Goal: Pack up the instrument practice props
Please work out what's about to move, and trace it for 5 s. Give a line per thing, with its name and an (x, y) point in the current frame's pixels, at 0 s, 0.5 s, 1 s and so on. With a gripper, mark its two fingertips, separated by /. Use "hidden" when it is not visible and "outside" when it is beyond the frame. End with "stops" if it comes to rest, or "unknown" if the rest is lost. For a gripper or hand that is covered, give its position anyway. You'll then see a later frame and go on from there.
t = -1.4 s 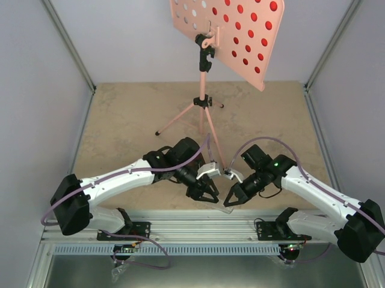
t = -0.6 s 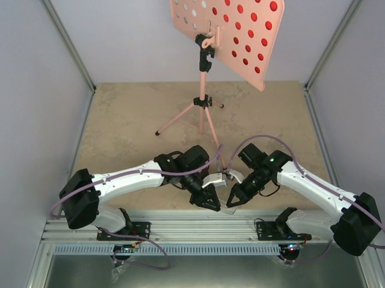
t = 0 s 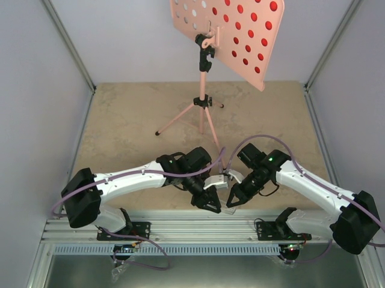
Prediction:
clear plastic metronome cover: (220, 207) (221, 205) (223, 202) (223, 197) (217, 176) (210, 166) (210, 166) (209, 166) (208, 166) (212, 168) (212, 174)
robot's left gripper: (220, 208)/(220, 212) (220, 211)/(220, 211) (220, 210)/(220, 211) (227, 200)/(227, 200) (225, 169)/(225, 169) (214, 159)/(214, 159) (215, 161)/(215, 161) (214, 160)/(214, 160) (212, 160)/(212, 160) (192, 147)/(200, 156) (179, 137)/(197, 146)
robot's right gripper: (228, 206)/(228, 206) (227, 206)/(227, 206) (225, 205)/(229, 202) (228, 176)/(243, 169) (238, 156)/(249, 152) (238, 154)/(240, 146) (213, 153)/(216, 146) (212, 151)/(214, 145) (211, 153)/(212, 148) (217, 154)/(220, 149) (208, 174)/(215, 166)

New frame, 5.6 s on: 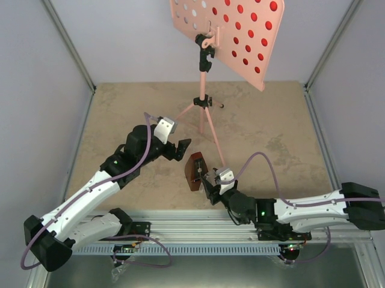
clear plastic metronome cover: (208, 182) (202, 178) (202, 178) (218, 185) (226, 188) (226, 188) (226, 188) (221, 183) (229, 164) (213, 170) (202, 173)
robot's left gripper: (170, 128)/(190, 140) (167, 128)/(188, 140) (177, 134)/(195, 149) (191, 144)/(203, 158) (198, 151)/(207, 163) (196, 151)/(203, 158) (192, 148)/(200, 155) (187, 138)/(202, 153) (166, 126)/(186, 137) (164, 126)/(185, 135) (161, 126)/(183, 135)
robot's right gripper: (201, 176)/(213, 169) (195, 173)/(207, 167) (195, 172)/(208, 167) (213, 177)/(225, 172) (217, 182)/(229, 177) (217, 183)/(228, 178) (217, 183)/(228, 178) (211, 180)/(223, 175) (223, 154)/(235, 150) (208, 165)/(219, 157) (196, 168)/(208, 161)

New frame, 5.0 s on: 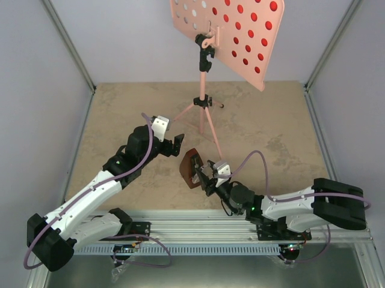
clear plastic metronome cover: (201, 173) (198, 172) (197, 171) stops
robot's left gripper: (161, 126)/(183, 135) (162, 126)/(184, 135) (162, 127)/(184, 135) (162, 127)/(184, 136) (163, 127)/(185, 136) (164, 127)/(185, 137) (172, 131)/(191, 142) (181, 135)/(197, 149) (182, 136)/(198, 150) (180, 136)/(196, 149) (190, 147)/(204, 161)
robot's right gripper: (196, 169)/(207, 161) (193, 167)/(204, 160) (192, 167)/(204, 160) (192, 167)/(203, 159) (192, 166)/(203, 159) (191, 165)/(202, 158) (190, 164)/(201, 157) (188, 165)/(202, 157) (187, 168)/(206, 155) (200, 169)/(218, 152) (228, 154)/(249, 144)

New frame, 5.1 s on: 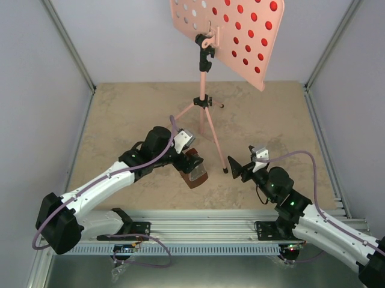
robot's left gripper: (189, 147)/(203, 160) (191, 148)/(201, 159) (192, 149)/(199, 156) (192, 149)/(200, 157) (192, 150)/(200, 157) (179, 149)/(190, 151) (177, 144)/(199, 150) (172, 125)/(192, 135) (167, 127)/(188, 137) (171, 129)/(191, 141) (179, 133)/(196, 146)
robot's right gripper: (229, 157)/(249, 147) (230, 158)/(250, 148) (232, 158)/(252, 149) (232, 158)/(253, 149) (233, 158)/(254, 150) (238, 157)/(260, 151) (236, 158)/(257, 152) (210, 182)/(225, 171) (192, 190)/(207, 178) (190, 182)/(207, 174) (197, 176)/(215, 170)

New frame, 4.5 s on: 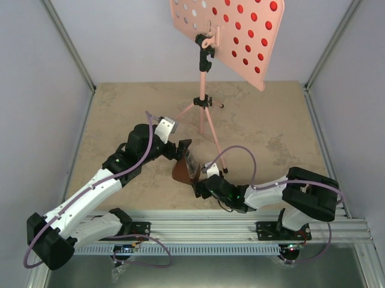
clear plastic metronome cover: (191, 165) (195, 163) (195, 163) (195, 164) (197, 165) (198, 166) (205, 175) (201, 170) stops
brown wooden metronome: (186, 169) (188, 164) (188, 164) (189, 166) (189, 167) (190, 169) (196, 177) (192, 175) stops
robot's left gripper: (171, 129)/(191, 141) (179, 133)/(196, 146) (184, 138)/(200, 150) (187, 143)/(199, 152) (188, 143)/(200, 155) (191, 144)/(200, 153) (199, 154)/(209, 166) (197, 153)/(205, 161) (190, 149)/(205, 163) (188, 151)/(202, 164) (193, 156)/(202, 167)
robot's right gripper: (191, 182)/(208, 174) (197, 176)/(215, 170) (197, 183)/(212, 171) (203, 183)/(218, 170) (208, 185)/(222, 173) (207, 187)/(220, 174) (210, 185)/(224, 172) (209, 187)/(225, 175) (207, 190)/(221, 181) (199, 192)/(215, 184) (198, 191)/(212, 178)

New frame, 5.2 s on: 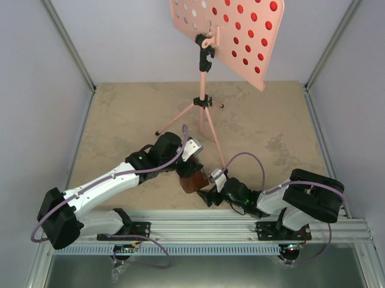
clear plastic metronome cover: (202, 170) (202, 169) (202, 167) (203, 168) (196, 170) (185, 171) (180, 172) (155, 164) (140, 156) stops
brown wooden metronome: (193, 176) (193, 175) (193, 174) (193, 174) (188, 175) (179, 176) (176, 177) (150, 167) (135, 157) stops
robot's left gripper: (195, 157)/(202, 167) (195, 157)/(203, 166) (195, 155)/(203, 164) (190, 149)/(204, 166) (161, 119)/(182, 131) (137, 117)/(163, 123) (131, 116)/(158, 120) (130, 116)/(156, 120) stops
robot's right gripper: (197, 192)/(211, 177) (196, 190)/(210, 176) (199, 187)/(209, 178) (202, 186)/(217, 174) (213, 174)/(224, 167) (191, 183)/(200, 173) (182, 190)/(189, 179) (160, 178)/(166, 169) (134, 164)/(143, 150) (164, 177)/(172, 157) (214, 155)/(231, 146)

